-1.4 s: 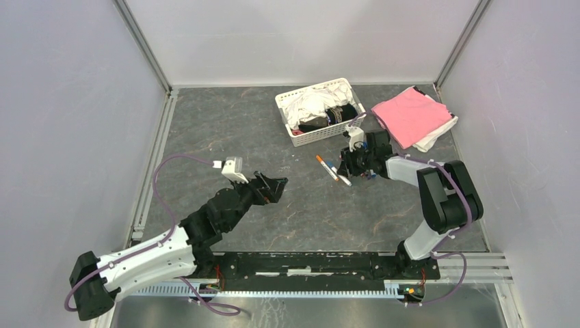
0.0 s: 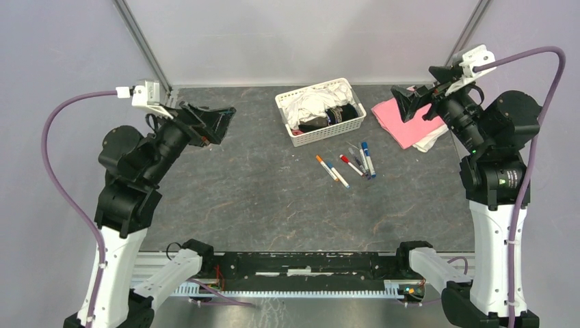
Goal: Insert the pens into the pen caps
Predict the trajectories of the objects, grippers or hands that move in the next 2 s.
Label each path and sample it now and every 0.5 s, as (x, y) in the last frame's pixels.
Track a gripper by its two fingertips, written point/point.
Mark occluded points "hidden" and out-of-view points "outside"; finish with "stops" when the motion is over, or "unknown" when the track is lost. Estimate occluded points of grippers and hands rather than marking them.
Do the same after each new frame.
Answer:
robot's left gripper: (212, 106)/(235, 107) (215, 113)/(238, 114) (215, 118)/(238, 119) stops
robot's right gripper: (396, 84)/(432, 66) (390, 92)/(424, 74) (387, 95)/(420, 75) stops

